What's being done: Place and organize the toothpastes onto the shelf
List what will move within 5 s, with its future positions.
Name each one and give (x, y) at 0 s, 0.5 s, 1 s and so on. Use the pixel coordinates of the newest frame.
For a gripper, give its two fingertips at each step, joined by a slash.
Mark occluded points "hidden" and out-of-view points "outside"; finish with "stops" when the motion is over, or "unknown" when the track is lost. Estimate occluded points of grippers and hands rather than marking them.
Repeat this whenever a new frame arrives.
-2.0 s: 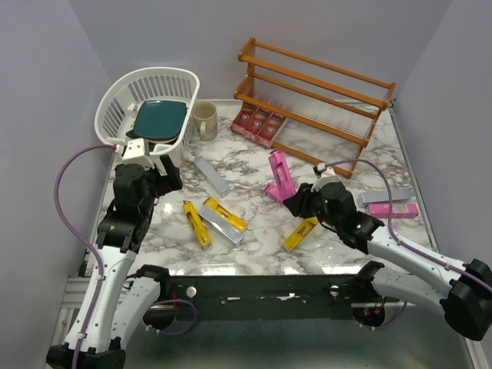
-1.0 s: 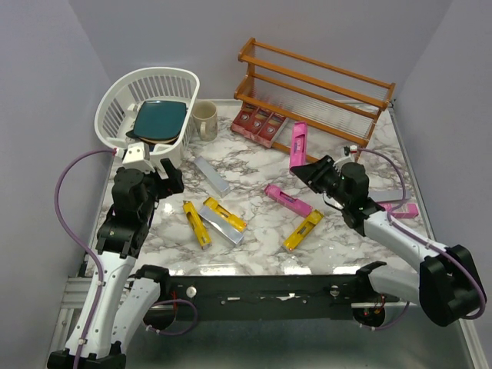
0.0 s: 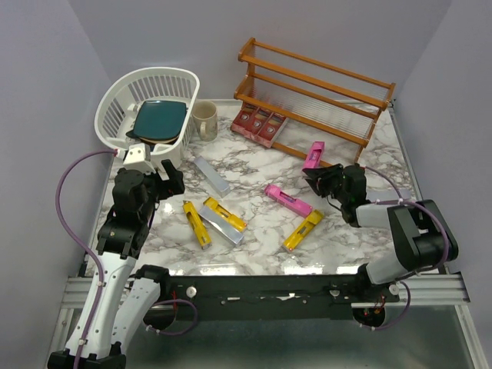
robot's right gripper: (305, 170)/(306, 177) (310, 160)/(309, 169) (314, 156)/(312, 173) (312, 161)/(314, 181) (308, 167)/(325, 182) (308, 166)/(327, 175) (311, 163)/(324, 169) (319, 165)/(328, 170) (338, 167)/(346, 172) (339, 165)/(351, 173) (340, 164)/(354, 174)

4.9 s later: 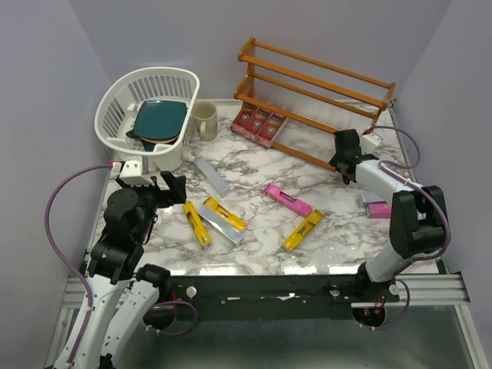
pink toothpaste box: (288, 200) (288, 200) (288, 200) (288, 200) (288, 200) (288, 200) (288, 200) (288, 196) (289, 192) hidden (327, 153)
robot's right gripper: (340, 163)/(354, 173) (343, 166)/(357, 177) (335, 162)/(354, 172) (303, 187)/(323, 188) (284, 208)/(302, 204) (279, 218)/(298, 212) (279, 217)/(298, 214) (284, 215)/(295, 214) (290, 195)/(301, 195) (312, 169)/(322, 171) (321, 155)/(334, 161)

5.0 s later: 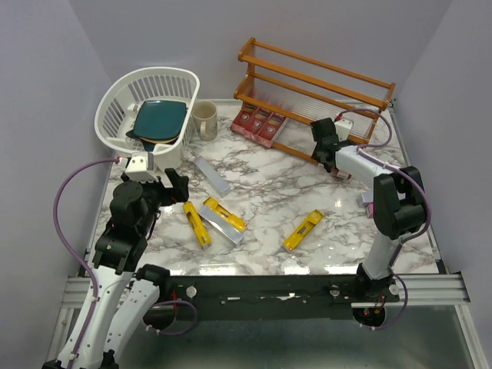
pink toothpaste box: (327, 153) (327, 153) (328, 153) hidden hidden (337, 156) stops
robot's right gripper: (321, 156)/(334, 161) (319, 157)/(335, 163) (323, 158)/(333, 162) (331, 160)/(340, 164) (334, 154)/(347, 161) (319, 149)/(331, 154) (318, 154)/(330, 160) (318, 150)/(332, 158) (339, 149)/(356, 160) (386, 194)/(398, 211) (388, 203)/(397, 220)

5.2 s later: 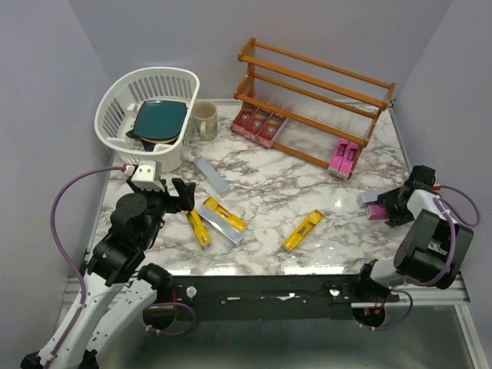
pink toothpaste box: (393, 210) (391, 209) (381, 194) (329, 184) (301, 177) (295, 177) (294, 177) (293, 178) (291, 178) (286, 175) (274, 171)
robot's left gripper: (166, 181)/(194, 183) (166, 181)/(194, 183) (170, 181)/(197, 184) (206, 181)/(226, 185) (246, 168)/(261, 174) (275, 143)/(286, 154) (293, 145)/(295, 156) (297, 151)/(295, 157) (296, 152)/(296, 156) (288, 147)/(291, 150) (265, 146)/(272, 146)
robot's right gripper: (379, 205)/(387, 222) (378, 207)/(383, 218) (367, 194)/(372, 203) (322, 187)/(326, 189) (296, 192)/(297, 190) (294, 194)/(294, 189) (294, 195)/(293, 189) (293, 196)/(292, 190) (292, 197)/(291, 189) (292, 199)/(293, 184) (290, 192)/(300, 175)

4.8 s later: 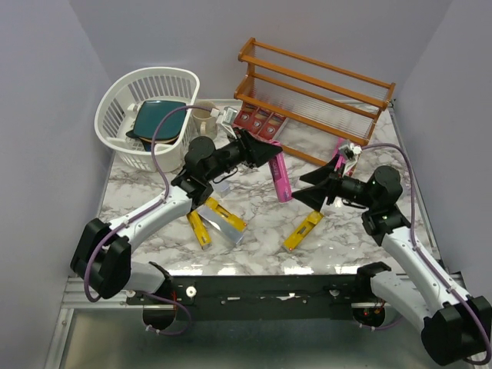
pink toothpaste box: (279, 171) (266, 171) (256, 173) (254, 176) (252, 179) (253, 179) (254, 171) (264, 164) (281, 162) hidden hidden
robot's left gripper: (276, 145)/(281, 146) (251, 150)/(258, 147) (240, 156)/(246, 150) (237, 160)/(243, 153) (236, 162)/(242, 156) (236, 161)/(242, 154) (213, 153)/(230, 140) (143, 149)/(168, 139) (138, 171)/(168, 166) (136, 170)/(166, 165) (142, 169)/(171, 166)
robot's right gripper: (293, 193)/(299, 178) (281, 199)/(293, 179) (260, 207)/(278, 184) (253, 201)/(274, 182) (259, 192)/(266, 184) (261, 190)/(268, 184) (261, 189)/(271, 182) (264, 189)/(274, 183) (284, 177)/(295, 176) (300, 158)/(310, 161) (307, 157)/(317, 162)

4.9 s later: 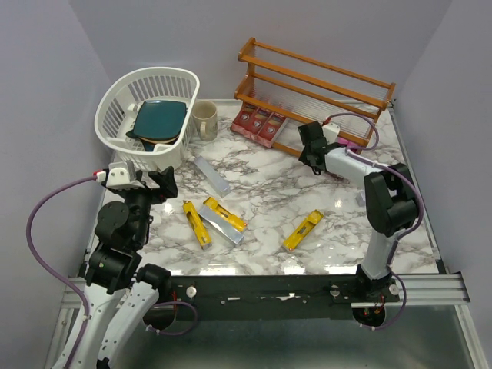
robot's right gripper: (307, 158)/(316, 163) (309, 157)/(321, 162) (316, 158)/(324, 162) (321, 157)/(331, 162) (321, 155)/(332, 160) (310, 149)/(322, 153) (304, 151)/(315, 155) (310, 152)/(321, 157) (301, 144)/(316, 149) (258, 168)/(278, 162) (219, 188)/(236, 176)

